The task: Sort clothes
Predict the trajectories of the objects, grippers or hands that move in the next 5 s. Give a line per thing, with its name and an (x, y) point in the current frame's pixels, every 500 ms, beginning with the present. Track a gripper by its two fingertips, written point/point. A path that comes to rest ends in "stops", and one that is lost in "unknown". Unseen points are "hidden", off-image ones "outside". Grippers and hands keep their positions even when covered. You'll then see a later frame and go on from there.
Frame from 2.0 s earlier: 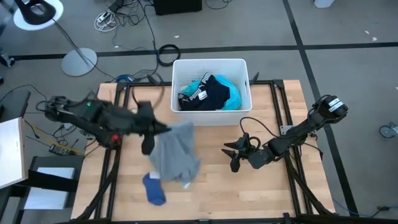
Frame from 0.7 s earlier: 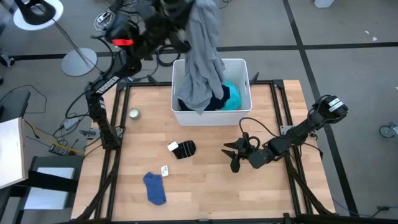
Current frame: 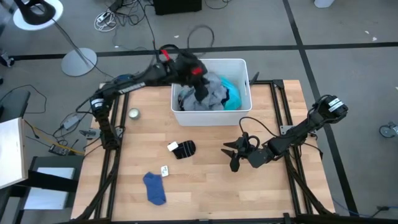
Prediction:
blue sock: (155, 188) (155, 188) (155, 188) (155, 188) (155, 188) (155, 188) (155, 188) (159, 179) (182, 145) (191, 91) (194, 88)
robot's left gripper: (208, 81)/(208, 81) (197, 98)/(200, 101) (195, 93)/(197, 100) (173, 102)/(174, 112) (169, 136)/(171, 146) (163, 167)/(163, 175) (154, 175)/(155, 182) (159, 170)/(159, 170) (179, 133)/(179, 133) (183, 78)/(183, 79) (190, 76)/(191, 79)

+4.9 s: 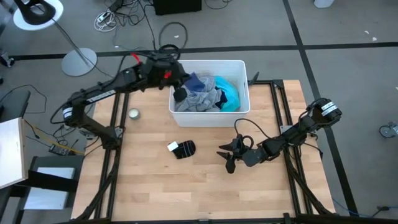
blue sock: (193, 83) (197, 109) stops
black striped sock: (183, 149) (183, 149) (183, 149) (181, 150) (179, 150) (183, 147) (184, 133) (193, 104) (205, 93) (209, 92) (211, 97)
robot's left gripper: (189, 75)/(190, 77) (182, 83)/(184, 89) (169, 103)/(169, 108) (155, 118)/(156, 123) (159, 124)/(159, 128) (161, 128)/(161, 132) (160, 128)/(160, 133) (156, 127)/(157, 132) stops
robot's right gripper: (217, 152)/(219, 147) (216, 155)/(217, 150) (213, 152)/(214, 147) (188, 153)/(189, 148) (178, 155)/(178, 151) (183, 148)/(183, 148) (185, 136)/(185, 136) (194, 103)/(194, 103) (205, 92)/(205, 91) (208, 92)/(209, 91) (219, 90)/(221, 86)

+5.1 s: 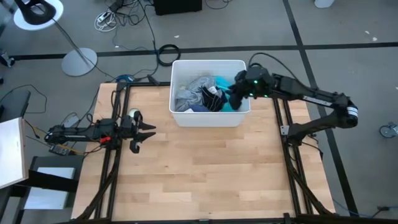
robot's right gripper: (224, 91)/(226, 88) (243, 115)/(244, 111) (248, 130)/(249, 127) (242, 140)/(242, 136) (247, 136)/(246, 131) (248, 129)/(248, 124) (249, 118)/(250, 114) stops

